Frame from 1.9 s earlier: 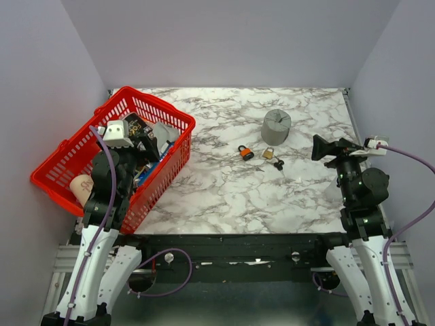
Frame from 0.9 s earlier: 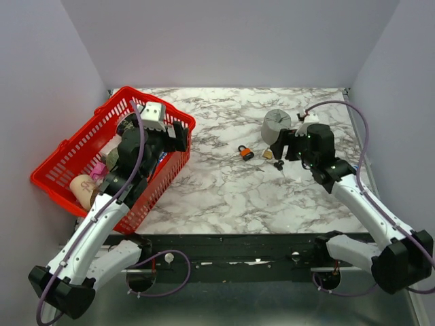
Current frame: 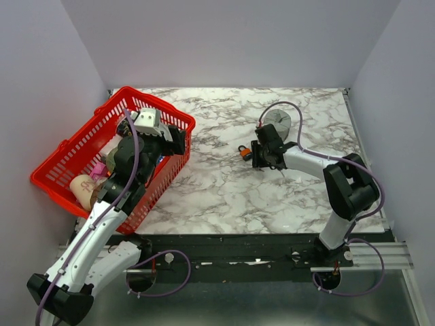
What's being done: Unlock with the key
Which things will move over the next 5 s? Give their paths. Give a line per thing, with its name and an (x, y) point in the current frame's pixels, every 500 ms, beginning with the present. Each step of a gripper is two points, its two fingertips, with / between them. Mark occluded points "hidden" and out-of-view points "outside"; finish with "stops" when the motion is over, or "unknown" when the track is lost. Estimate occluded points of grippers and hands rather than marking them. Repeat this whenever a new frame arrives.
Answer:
small silver key: (259, 169) (259, 169) hidden hidden hidden (239, 153) (239, 151) (238, 150) (237, 149) hidden (240, 167)
robot's left gripper: (160, 126)/(185, 130) (159, 126)/(184, 129) (159, 126)/(184, 129) (159, 127)/(184, 129) (167, 127)/(191, 132) (202, 136)/(218, 154) (223, 152)/(233, 174) (223, 144)/(235, 161) (235, 147)/(246, 164) (244, 152)/(245, 153) (243, 171)/(243, 171)
robot's right gripper: (253, 164)/(261, 163) (255, 165)/(262, 164) (254, 166)/(259, 166) (257, 167)/(257, 167) (248, 155)/(248, 155) (237, 150)/(237, 150) (239, 147)/(239, 147) (237, 143)/(237, 143) (238, 145)/(238, 145) (239, 145)/(239, 145) (242, 156)/(242, 155)

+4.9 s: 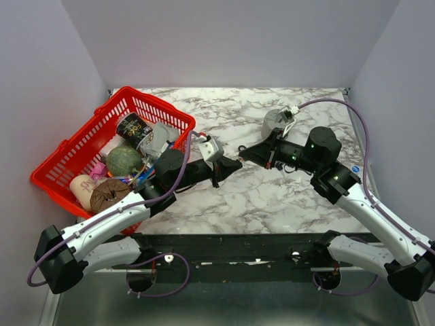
small silver key: (241, 160) (239, 183) hidden hidden hidden hidden hidden (235, 161) stops
robot's left gripper: (243, 165)/(243, 165) (240, 197)/(240, 197) (238, 204)/(238, 204) (239, 206)/(239, 206) (239, 206)/(239, 206) (237, 204)/(237, 206) (226, 172)/(232, 190) (222, 153)/(229, 159) (232, 154)/(234, 157) (236, 157)/(237, 159) (237, 158)/(237, 158)
robot's right gripper: (241, 151)/(241, 151) (245, 170)/(250, 163) (237, 197)/(239, 191) (238, 200)/(239, 196) (238, 198)/(238, 196) (237, 196)/(237, 196) (241, 171)/(241, 171) (240, 159)/(240, 159) stops

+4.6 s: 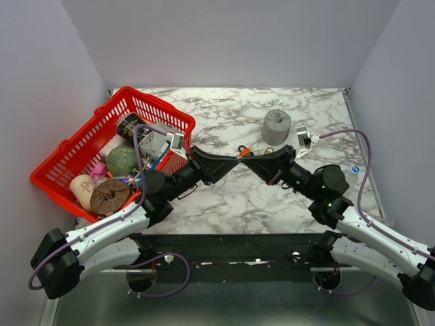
small silver key: (239, 160) (238, 162) (235, 170) (231, 187) (230, 196) (228, 197) (228, 197) hidden hidden (243, 168) (268, 161)
robot's left gripper: (237, 158)/(238, 159) (237, 158)/(237, 158) (229, 162)/(229, 162) (230, 186)/(230, 186) (229, 193)/(229, 193) (229, 193)/(229, 193) (229, 193)/(229, 193) (229, 193)/(229, 193) (228, 190)/(228, 196) (225, 158)/(233, 173) (240, 141)/(256, 149)
robot's right gripper: (243, 158)/(243, 158) (241, 159)/(241, 159) (241, 163)/(245, 157) (235, 186)/(237, 179) (233, 196)/(233, 192) (229, 198)/(229, 195) (230, 196)/(230, 191) (228, 197)/(229, 194) (227, 196)/(227, 196) (239, 176)/(239, 176) (278, 154)/(278, 154)

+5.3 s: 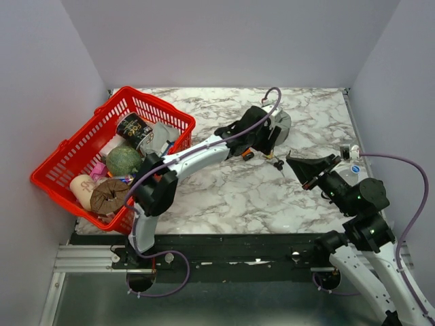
small silver key: (289, 155) (293, 158) (293, 159) (292, 158) (292, 161) (272, 167) (247, 172) (237, 166) (234, 162) stops
brass padlock: (268, 153) (268, 153) hidden hidden hidden (250, 139) (232, 143) stops
robot's left gripper: (259, 137)/(273, 145) (263, 146)/(275, 155) (262, 148)/(274, 157) (265, 150)/(271, 154) (254, 155)/(260, 157) (245, 140)/(252, 142) (230, 145)/(237, 145) stops
robot's right gripper: (288, 157)/(288, 157) (293, 159)/(293, 159) (293, 161)/(293, 161) (291, 161)/(291, 161) (292, 164)/(292, 164) (273, 170)/(273, 170) (248, 174)/(248, 174) (237, 167)/(237, 167) (235, 164)/(235, 164) (234, 162)/(234, 162) (233, 160)/(233, 160)

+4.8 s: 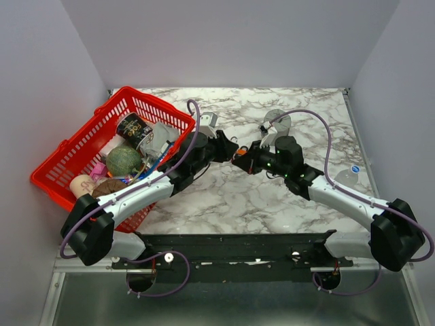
robot's right gripper: (233, 161)/(233, 161) (233, 160)/(233, 160) (233, 159)/(233, 159) (233, 158)/(233, 158) (233, 158)/(233, 158) (233, 157)/(233, 157) (234, 155)/(234, 155) (235, 154)/(235, 154) (236, 153)/(236, 153) (238, 152)/(238, 152) (240, 150)/(240, 150)

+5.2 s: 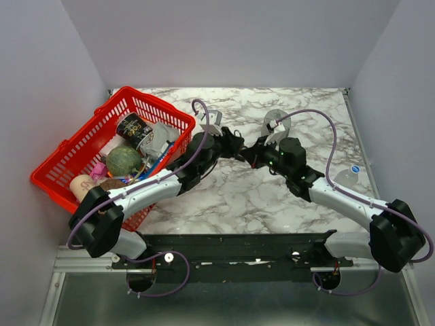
brass padlock: (237, 137) (239, 137) (241, 137) (244, 136) (246, 133) (248, 134) (250, 135) (252, 135) (253, 135) (251, 144) hidden
robot's left gripper: (237, 139)/(244, 140) (238, 140)/(245, 141) (240, 140)/(248, 141) (243, 138)/(250, 140) (245, 135)/(252, 138) (248, 136)/(254, 139) (251, 137)/(257, 141) (251, 137)/(257, 142) (253, 138)/(258, 143) (251, 145)/(256, 149) (253, 157)/(253, 157)
robot's right gripper: (241, 150)/(241, 150) (243, 150)/(243, 150) (245, 148)/(245, 148) (247, 147)/(247, 147) (250, 143)/(250, 143) (252, 144)/(252, 144) (253, 146)/(253, 146) (253, 146)/(253, 146) (253, 147)/(253, 147) (260, 146)/(262, 144) (262, 146)/(270, 142)

